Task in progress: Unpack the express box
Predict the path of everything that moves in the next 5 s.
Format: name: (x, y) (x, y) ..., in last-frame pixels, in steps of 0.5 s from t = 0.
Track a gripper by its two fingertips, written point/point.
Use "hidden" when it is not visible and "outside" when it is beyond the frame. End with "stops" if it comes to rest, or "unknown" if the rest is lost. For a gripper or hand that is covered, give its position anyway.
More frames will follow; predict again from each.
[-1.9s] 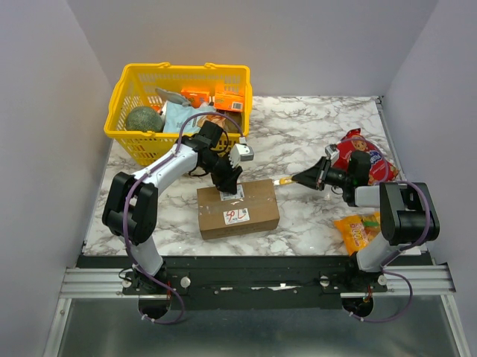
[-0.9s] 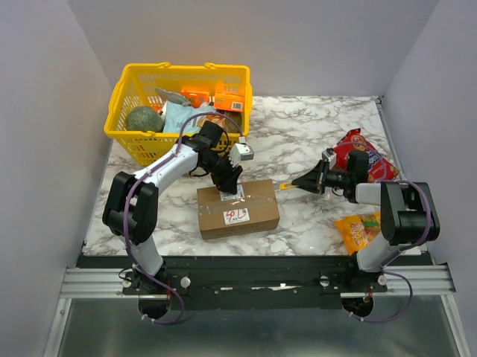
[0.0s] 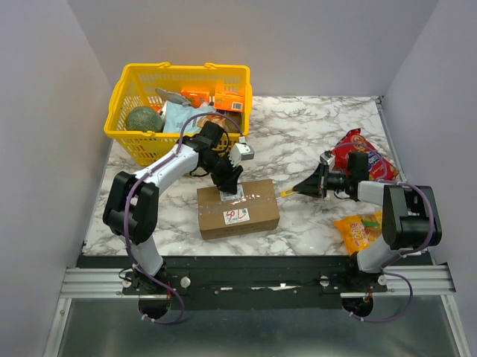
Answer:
yellow utility knife: (295, 191) (297, 195) (298, 198) (306, 186) (319, 163) (299, 155) (290, 158) (280, 157) (204, 192) hidden (139, 211)
robot's left gripper: (233, 185)/(236, 192) (233, 185)/(236, 192) (233, 185)/(236, 192) (234, 184)/(237, 192) (252, 148)/(255, 161) (267, 142)/(269, 163) (274, 154)/(275, 170) (269, 162)/(269, 162) (175, 193)/(175, 193) (134, 214)/(134, 214) (134, 218)/(134, 218)
robot's right gripper: (294, 189)/(294, 190) (294, 194)/(294, 195) (297, 197)/(297, 197) (306, 185)/(307, 185) (318, 164)/(318, 162) (296, 157)/(297, 155) (277, 165)/(277, 162) (275, 165)/(283, 140) (291, 143)/(311, 126) (287, 149)/(306, 133) (289, 153)/(307, 137)

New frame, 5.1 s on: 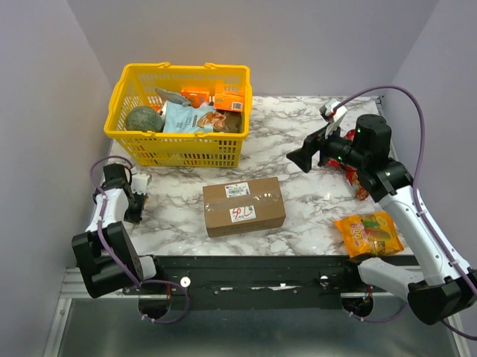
cardboard express box: (244, 207) (244, 207) (244, 207) (244, 208) (244, 211) (246, 213) (247, 217) (248, 220) (249, 220) (250, 218) (250, 212)
robot's left gripper: (134, 220)/(138, 221) (132, 211)/(142, 213) (174, 180)/(183, 190) (192, 174)/(200, 184) (205, 183)/(213, 194) (231, 192)/(234, 208) (239, 191)/(240, 207) (242, 194)/(242, 209) (225, 198)/(226, 212) (230, 214)/(227, 230) (235, 212)/(231, 227)
robot's right gripper: (288, 154)/(306, 138) (285, 156)/(301, 140) (270, 187)/(277, 162) (262, 190)/(267, 166) (263, 209)/(260, 184) (263, 209)/(261, 184) (266, 212)/(267, 186) (266, 219)/(271, 194) (269, 221)/(270, 195) (265, 220)/(263, 195) (262, 200)/(265, 180)

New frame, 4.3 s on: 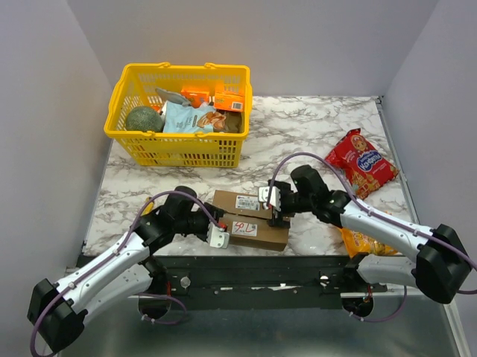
cardboard express box: (250, 220) (250, 214) (250, 209) (250, 203) (251, 206) (252, 208) (255, 207) (259, 205) (262, 206) stops
brown package with tan paper band: hidden hidden hidden (242, 203) (244, 205) (246, 205) (249, 204) (252, 202) (255, 204) stops
robot's left gripper: (227, 214)/(224, 231) (234, 213)/(230, 228) (235, 211)/(232, 226) (232, 205)/(230, 222) (225, 177)/(232, 197) (226, 185)/(231, 197) (230, 188)/(230, 188) (238, 184)/(238, 184) stops
robot's right gripper: (267, 220)/(267, 195) (264, 209)/(265, 188) (258, 188)/(263, 171) (263, 169)/(272, 151) (263, 175)/(272, 154) (273, 183)/(282, 161) (274, 198)/(279, 175) (276, 219)/(270, 197) (269, 219)/(263, 198) (271, 226)/(266, 209) (276, 219)/(273, 206)

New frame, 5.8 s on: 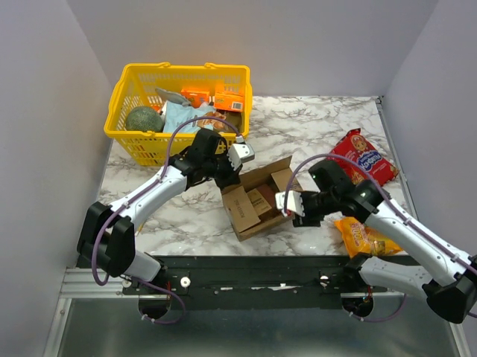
brown package with tan paper band: (256, 202) (259, 204) (260, 204) (259, 203) (260, 203) (260, 204) (263, 201) (265, 199) (268, 197) (269, 192) (278, 181)
robot's right gripper: (296, 223)/(293, 207) (278, 201)/(276, 185) (273, 219)/(266, 201) (263, 209)/(263, 209) (265, 189)/(265, 189) (275, 218)/(270, 203) (272, 210)/(269, 201) (277, 200)/(276, 197) (282, 211)/(279, 199) (280, 196)/(280, 196) (286, 175)/(286, 175)

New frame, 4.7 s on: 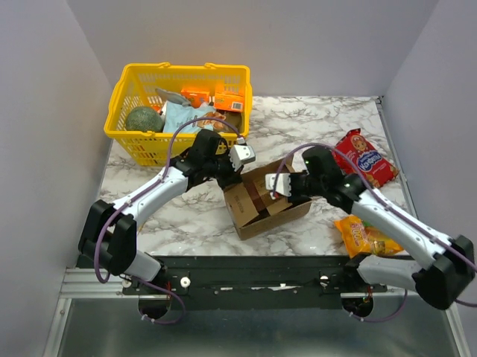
cardboard express box: (265, 199) (259, 203) (244, 202) (226, 200) (226, 200) (228, 200) (229, 200) stops
brown package with tan paper band: (270, 189) (283, 176) (297, 193) (312, 218) (313, 220) (314, 221) (313, 215) (311, 205) (309, 194) stops
robot's left gripper: (243, 180)/(243, 180) (239, 183)/(239, 183) (207, 186)/(207, 186) (196, 189)/(196, 189) (198, 190)/(198, 190) (202, 190)/(202, 190) (202, 190)/(202, 190) (204, 189)/(204, 189) (205, 188)/(205, 188) (205, 189)/(205, 189) (202, 193)/(211, 205)
robot's right gripper: (280, 186)/(280, 186) (293, 172)/(293, 172) (330, 157)/(330, 157) (331, 167)/(332, 167) (305, 196)/(311, 182) (305, 199)/(303, 188) (309, 199)/(307, 190) (310, 209)/(308, 201) (310, 194)/(310, 194) (313, 201)/(313, 201) (307, 180)/(322, 160)

